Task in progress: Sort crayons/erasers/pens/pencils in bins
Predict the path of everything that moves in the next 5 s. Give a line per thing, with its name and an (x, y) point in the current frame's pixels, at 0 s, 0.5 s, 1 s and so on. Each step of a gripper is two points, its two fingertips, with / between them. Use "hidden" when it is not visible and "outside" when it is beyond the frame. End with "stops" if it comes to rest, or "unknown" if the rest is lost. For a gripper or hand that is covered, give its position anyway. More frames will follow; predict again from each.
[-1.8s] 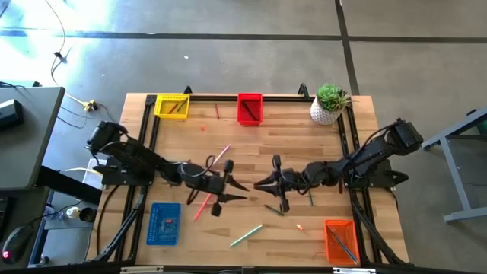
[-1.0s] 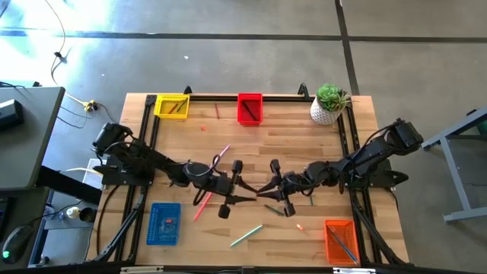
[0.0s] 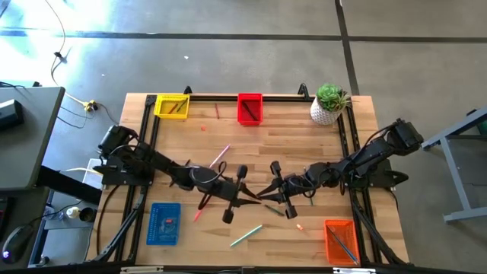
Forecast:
small orange eraser: (257, 197) (258, 198) (259, 199) (259, 200) (258, 199) hidden hidden hidden hidden hidden (163, 221)
robot's left gripper: (262, 201)/(261, 203) (262, 199)/(260, 206) (262, 201)/(261, 205) (262, 202)/(262, 203) (243, 198)/(243, 198) (185, 204)/(185, 204) (163, 218)/(163, 218) (163, 219)/(163, 222) (163, 220)/(161, 226) (199, 223)/(198, 225) (217, 211)/(217, 211)
robot's right gripper: (258, 197)/(257, 196) (258, 199)/(258, 197) (259, 199)/(258, 198) (258, 199)/(257, 194) (256, 191)/(255, 179) (254, 177)/(254, 176) (254, 177)/(254, 177) (254, 177)/(254, 177) (255, 177)/(255, 177) (255, 177)/(255, 177) (260, 173)/(260, 173)

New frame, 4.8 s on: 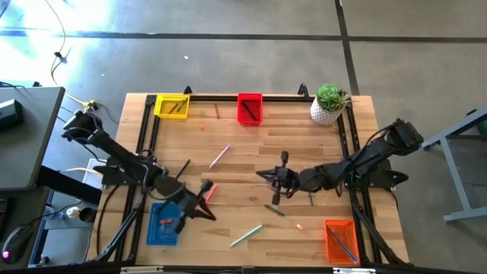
teal green pencil: (308, 186) hidden hidden hidden hidden hidden (317, 212) hidden hidden hidden hidden
robot's left gripper: (216, 220)/(216, 220) (218, 204)/(218, 204) stops
robot's right gripper: (256, 173)/(256, 173) (280, 172)/(280, 172) (307, 183)/(309, 182) (306, 184)/(311, 181) (308, 182)/(310, 181) (314, 187)/(315, 186) (315, 212)/(316, 211) (347, 242)/(348, 241) (344, 243)/(345, 243) (342, 243)/(342, 243) (338, 246)/(339, 245)

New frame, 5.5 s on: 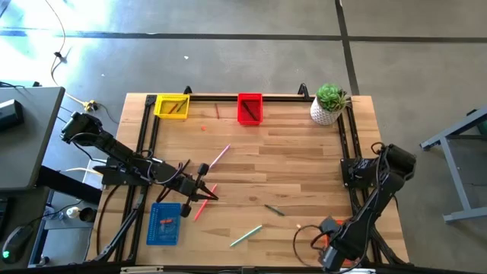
robot's right gripper: (342, 248)/(347, 243) (294, 236)/(295, 236) (258, 240)/(258, 240) (233, 234)/(233, 234) (221, 236)/(221, 236) (227, 226)/(227, 226) (252, 217)/(252, 217) (267, 217)/(267, 216) (281, 210)/(284, 204) (278, 212)/(281, 206) (279, 208)/(280, 206)

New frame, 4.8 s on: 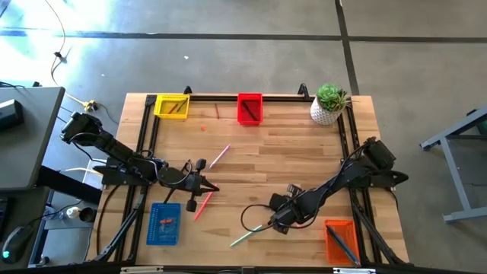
robot's left gripper: (219, 190)/(219, 191) (220, 189)/(220, 189) (220, 187)/(220, 188) (221, 184)/(221, 184) (221, 182)/(221, 182) (221, 182)/(221, 182) (221, 182)/(221, 182) (217, 194)/(217, 194) (213, 190)/(213, 191) (210, 184)/(210, 184) (202, 176)/(202, 176)
robot's right gripper: (280, 209)/(282, 206) (275, 200)/(275, 199) (267, 178)/(267, 178) (260, 132)/(260, 132) (256, 106)/(256, 105) (250, 108)/(251, 107) (253, 110)/(256, 107) (239, 124)/(239, 124) (252, 150)/(252, 150) (258, 166)/(258, 166) (258, 172)/(258, 172)

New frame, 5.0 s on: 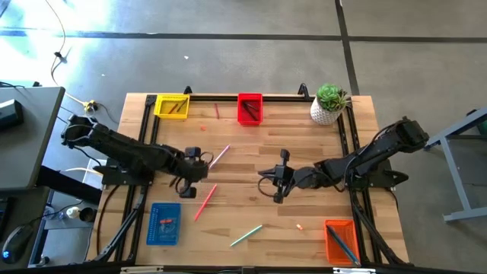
robot's left gripper: (202, 176)/(202, 176) (218, 138)/(218, 138) (224, 111)/(225, 112) (220, 106)/(224, 108) (234, 102)/(234, 102) (235, 98)/(235, 98) (224, 100)/(224, 100) stops
robot's right gripper: (258, 172)/(258, 172) (258, 142)/(258, 142) (262, 115)/(262, 115) (269, 110)/(269, 110) (268, 104)/(268, 104) (254, 94)/(254, 94) (252, 107)/(253, 105) (254, 110)/(256, 107) (256, 109)/(257, 108) (256, 105)/(256, 104) (259, 93)/(259, 93)

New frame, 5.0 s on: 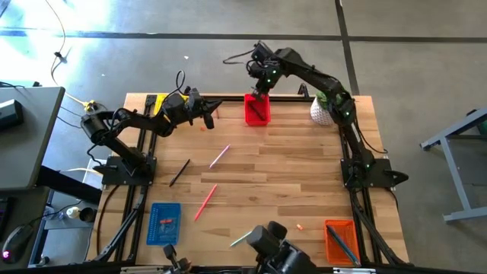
dark green crayon: hidden hidden hidden hidden hidden (213, 110) (220, 113) (221, 121) (220, 123) (219, 119) (220, 115)
robot's left gripper: (222, 102)/(222, 102) (223, 104)/(223, 104) (224, 107)/(224, 107) (208, 99)/(209, 102) (200, 95)/(202, 99) (199, 94)/(201, 99) (212, 108)/(212, 114) (222, 112)/(221, 119) (223, 117)/(223, 123) (223, 118)/(223, 119) (221, 104)/(221, 104)
robot's right gripper: (259, 93)/(259, 93) (232, 104)/(232, 104) (224, 110)/(224, 110) (211, 105)/(211, 105) (208, 106)/(208, 106) (214, 115)/(214, 115) (223, 108)/(223, 108) (221, 120)/(221, 120) (220, 121)/(220, 121) (219, 122)/(219, 120) (221, 126)/(221, 118)

